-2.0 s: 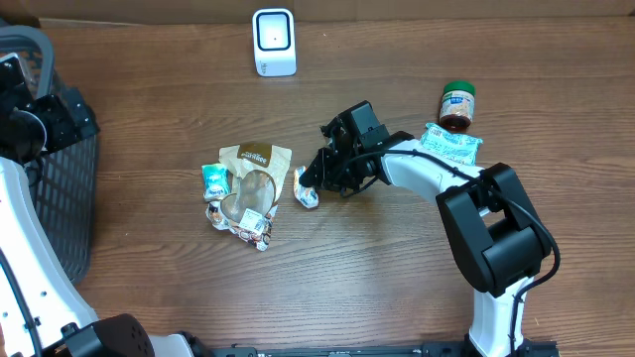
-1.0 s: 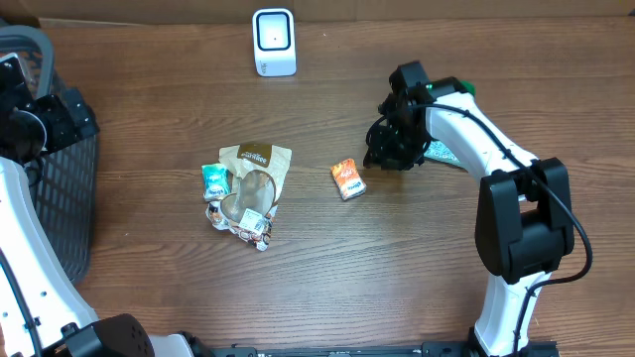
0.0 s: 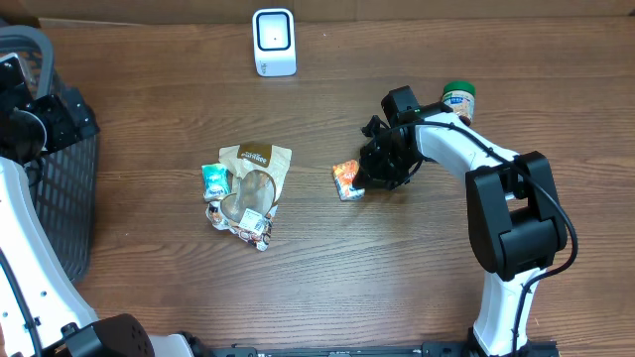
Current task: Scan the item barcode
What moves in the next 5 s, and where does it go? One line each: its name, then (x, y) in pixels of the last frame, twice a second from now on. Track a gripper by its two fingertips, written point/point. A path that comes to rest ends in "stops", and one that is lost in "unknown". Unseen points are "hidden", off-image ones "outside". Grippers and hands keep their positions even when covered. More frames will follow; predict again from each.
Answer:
orange tissue pack: (348, 179) (323, 161) (332, 136) (340, 122) (341, 123) (351, 122) (352, 47) hidden hidden hidden (332, 41)
robot's right gripper: (357, 186)/(359, 186) (331, 165)/(331, 165) (331, 151)/(331, 151) (355, 137)/(354, 137) (354, 137)/(354, 137) (349, 145)/(349, 145) (366, 58)/(366, 58) (317, 4)/(317, 4) (285, 28)/(285, 27) (287, 36)/(287, 35) (368, 62)/(368, 62)

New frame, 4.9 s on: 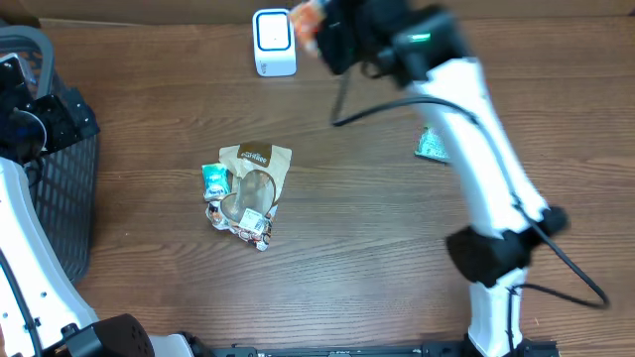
orange tissue pack: (309, 26) (405, 101) (431, 135) (446, 143) stops
beige and brown snack pouch: (250, 193) (250, 193) (250, 193) (250, 193) (250, 193) (250, 193) (250, 194) (277, 183) (317, 177) (315, 178) (320, 180)
robot's right gripper: (335, 42)/(335, 42) (416, 110)/(416, 110) (442, 137)/(462, 138) (390, 139)/(431, 147) (293, 144)/(301, 143) (240, 175)/(241, 175) (249, 185)/(249, 185) (292, 172)/(292, 172) (287, 137)/(300, 133) (279, 139)/(293, 130) (307, 138)/(319, 130)

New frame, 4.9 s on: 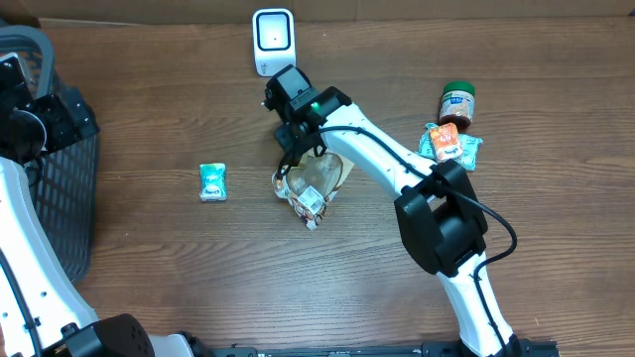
beige and brown snack pouch: (315, 178) (343, 190) (339, 206) (337, 206) (337, 205) (334, 193) (318, 177) (312, 179) (311, 175) (310, 173) (309, 168)
robot's right gripper: (294, 143)/(307, 134) (355, 161)/(368, 158) (332, 184)/(342, 183) (312, 164)/(333, 144) (308, 182)/(322, 165) (308, 162)/(308, 162) (309, 131)/(316, 133) (314, 149)/(350, 141) (309, 181)/(333, 167) (313, 173)/(319, 171) (314, 175)/(314, 175)

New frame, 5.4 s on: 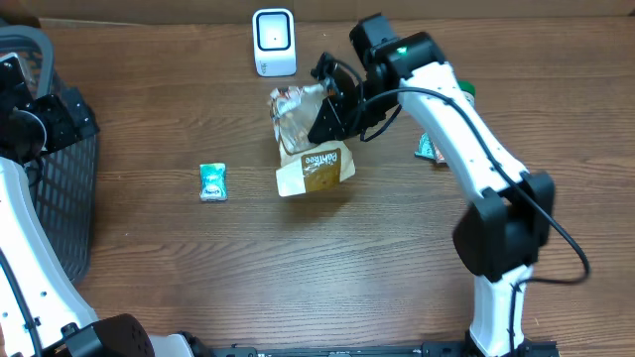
beige and brown snack pouch: (310, 140) (298, 117) (310, 115) (325, 120) (328, 120) (328, 120) (330, 119) (334, 120) (324, 103) hidden (317, 32)
robot's right gripper: (312, 140)/(312, 140) (299, 123)/(299, 123) (300, 41)/(301, 40) (308, 89)/(308, 89) (349, 86)/(375, 78) (343, 118)/(364, 106) (339, 129)/(351, 124) (344, 137)/(347, 137) (334, 118)/(335, 117) (299, 44)/(300, 44) (335, 40)/(335, 40)

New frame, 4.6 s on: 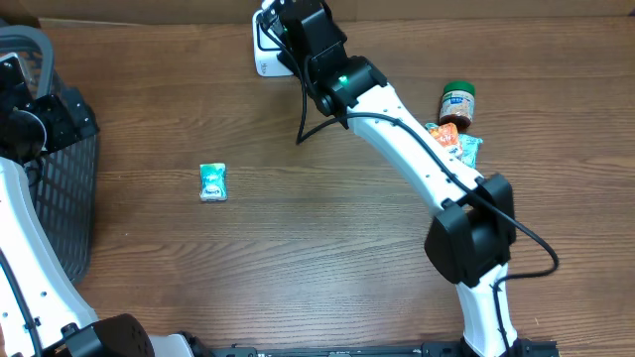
beige and brown snack pouch: hidden (317, 32) (294, 35) (294, 35) (304, 46) (364, 88) (394, 117) (404, 136) (412, 152) stops
robot's right gripper: (305, 26)/(305, 26) (331, 43)/(331, 43) (313, 44)/(313, 44) (312, 44)/(312, 44) (306, 54)/(306, 54) (362, 108)/(362, 108) (410, 143)/(410, 143) (417, 154)/(431, 146) (392, 126)/(431, 106) (370, 117)/(402, 100) (333, 132)/(369, 123)

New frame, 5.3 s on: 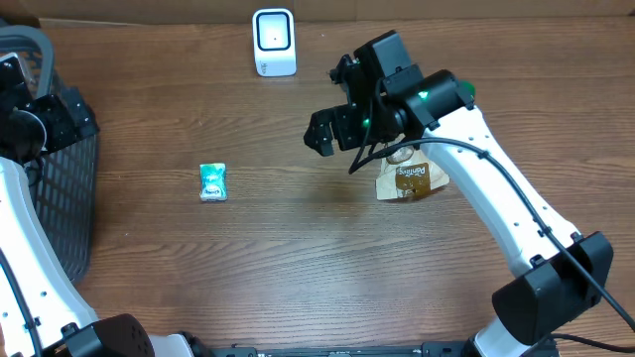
small teal tissue pack: (213, 182) (213, 182) (213, 182) (213, 182) (213, 182) (220, 186) (275, 187) (291, 182) (295, 178) (299, 173) (301, 172)
robot's right gripper: (310, 143)/(353, 131) (293, 126)/(333, 121) (226, 139)/(259, 136) (222, 177)/(247, 174) (211, 179)/(228, 177) (225, 185)/(229, 185) (279, 184)/(279, 184) (292, 181)/(305, 173) (289, 206)/(289, 206) (326, 170)/(328, 170) (325, 162)/(334, 162)

